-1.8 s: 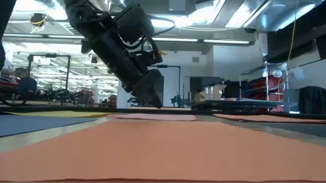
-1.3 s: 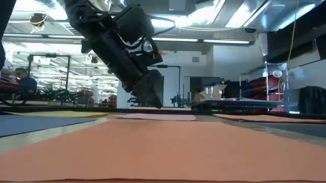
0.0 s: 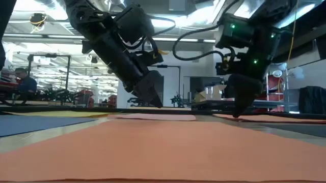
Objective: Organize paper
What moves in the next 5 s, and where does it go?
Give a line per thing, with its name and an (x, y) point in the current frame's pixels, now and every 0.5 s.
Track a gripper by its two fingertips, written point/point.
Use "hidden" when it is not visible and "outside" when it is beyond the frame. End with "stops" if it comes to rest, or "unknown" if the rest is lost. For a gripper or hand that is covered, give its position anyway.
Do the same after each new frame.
orange paper sheet: (273, 118) (273, 118) (273, 118) (273, 118) (273, 118) (271, 118) (264, 112) (257, 99) (250, 86) (220, 106) (176, 147)
left gripper: (160, 108)/(162, 106) (159, 108)/(161, 106) (158, 109)/(160, 107) (158, 109)/(160, 107) (158, 109)/(160, 107) (158, 109)/(160, 107) (158, 107)/(160, 105) (156, 97)/(157, 94) (154, 86)/(155, 84) (152, 83)/(154, 80) (151, 83)/(152, 80)
right gripper: (235, 118)/(238, 115) (235, 119)/(237, 117) (231, 114)/(233, 112) (246, 119)/(249, 116) (248, 121)/(250, 119) (243, 118)/(246, 116) (230, 97)/(233, 96) (218, 56)/(221, 56) (206, 16)/(209, 16) outside outside

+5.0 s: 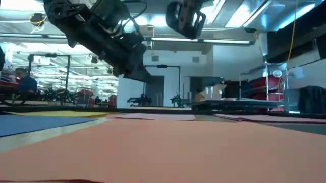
orange paper sheet: (176, 147) (176, 147) (176, 147) (174, 147) (172, 146) (171, 145) (174, 144) (176, 144) (175, 145) (172, 148) (168, 150)
orange paper sheet: (166, 147) (166, 147) (166, 147) (166, 147) (166, 147) (166, 147) (170, 147) (175, 147) hidden hidden hidden
left gripper: (151, 83)/(152, 80) (140, 97)/(142, 94) (110, 111)/(113, 109) (103, 117)/(106, 115) (102, 121)/(106, 119) (102, 124)/(106, 121) (102, 124)/(106, 121) (103, 124)/(107, 121) (104, 123)/(108, 121) stops
right gripper: outside (256, 101)/(259, 99) (277, 118)/(281, 117) (274, 125)/(278, 124) (263, 128)/(267, 127) (253, 130)/(258, 130) (250, 128)/(254, 128) (246, 126)/(250, 125) (246, 125)/(250, 125) (248, 126)/(251, 125) (250, 127)/(253, 126)

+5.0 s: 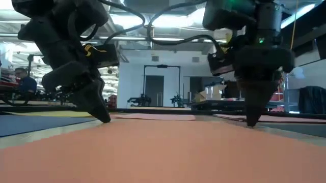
pink paper sheet: (271, 118) (271, 118) (271, 118) (271, 118) (270, 118) (268, 118) (268, 118) (268, 118) (246, 112) (210, 106) (184, 106)
left gripper: (106, 123)/(110, 121) (114, 122)/(117, 120) (120, 121)/(123, 119) (120, 121)/(123, 119) (121, 120)/(124, 118) (121, 120)/(124, 118) (121, 120)/(124, 118) (121, 120)/(124, 118) (121, 120)/(124, 118) (124, 119)/(127, 117) (126, 117)/(129, 115)
right gripper: (250, 127)/(253, 126) (247, 118)/(251, 117) (245, 113)/(248, 111) (241, 121)/(244, 118) (238, 118)/(241, 117) (236, 115)/(238, 113) (237, 116)/(239, 115) (238, 116)/(240, 114) (216, 96)/(219, 95) (181, 76)/(183, 76) (154, 73)/(156, 74)

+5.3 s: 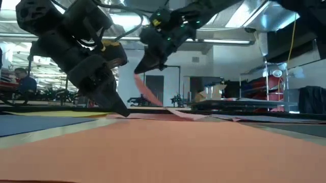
pink paper sheet: (164, 106) (154, 107) (157, 116) (157, 117) (157, 117) (157, 117) (157, 117) (157, 117) (157, 117) (156, 117) (153, 117)
purple paper sheet: (268, 118) (268, 118) (268, 118) (268, 118) (268, 118) (268, 118) (268, 118) (268, 118) (268, 118) (263, 117) (238, 110)
left gripper: (126, 117)/(129, 115) (126, 116)/(129, 114) (126, 116)/(129, 114) (126, 117)/(129, 115) (125, 117)/(128, 115) (127, 115)/(130, 113) (131, 112)/(134, 109) (131, 112)/(134, 110) (131, 112)/(134, 110) (136, 107)/(139, 104) (158, 82)/(161, 76)
right gripper: (134, 73)/(137, 73) (128, 77)/(130, 79) (128, 77)/(131, 80) (153, 80)/(155, 78) (184, 75)/(186, 73) (218, 86)/(220, 84) (238, 114)/(240, 112) (240, 121)/(242, 118) (238, 121)/(241, 119) (235, 117)/(237, 115) (215, 95)/(217, 95)

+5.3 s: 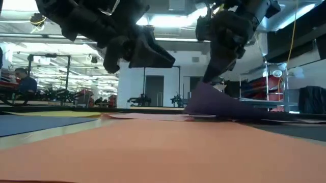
purple paper sheet: (223, 106) (216, 103) (213, 99) (219, 95) (191, 103) (140, 117) (74, 125) (34, 126) (33, 126) (36, 126) (37, 126)
left gripper: (171, 67)/(175, 60) (180, 69)/(185, 62) (184, 75)/(188, 69) (182, 80)/(185, 76) (140, 87)/(143, 84) (72, 97)/(75, 95) outside outside outside outside outside
right gripper: (203, 82)/(205, 83) (194, 73)/(196, 74) (185, 63)/(188, 65) (182, 58)/(185, 60) (186, 52)/(189, 55) (193, 44)/(195, 48) (196, 41)/(199, 46) (196, 42)/(199, 47) (196, 44)/(199, 48) stops

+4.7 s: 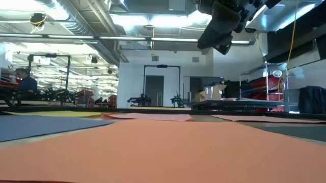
right gripper: (197, 45)/(200, 49) (196, 46)/(199, 50) (198, 41)/(197, 51) (198, 41)/(199, 52) (199, 41)/(199, 53) (200, 41)/(200, 53) (200, 41)/(200, 53) (200, 41)/(200, 53) (200, 41)/(200, 53) (204, 50)/(206, 55) (208, 55)/(211, 58)

